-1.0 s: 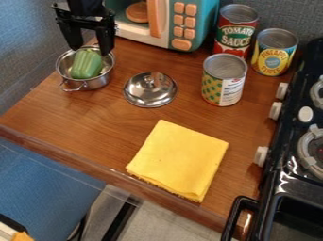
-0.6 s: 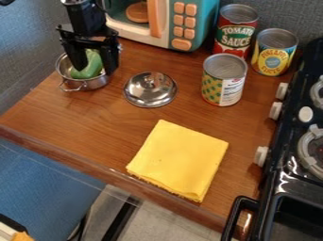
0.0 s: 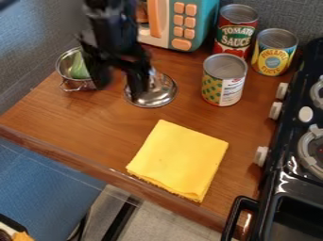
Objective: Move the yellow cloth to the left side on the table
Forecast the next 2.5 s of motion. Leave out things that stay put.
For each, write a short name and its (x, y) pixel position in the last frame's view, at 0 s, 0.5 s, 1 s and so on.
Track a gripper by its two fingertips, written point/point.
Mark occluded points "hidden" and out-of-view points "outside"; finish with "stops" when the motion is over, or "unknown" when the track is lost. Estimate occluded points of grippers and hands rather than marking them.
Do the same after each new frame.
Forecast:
yellow cloth: (179, 159) (179, 159) (179, 159) (171, 155) (114, 132) (83, 120)
black robot gripper: (101, 88)/(136, 99) (131, 124)/(168, 138) (143, 148)/(177, 165) (140, 151)/(170, 170) (84, 132)/(112, 146) (54, 121)/(81, 133)

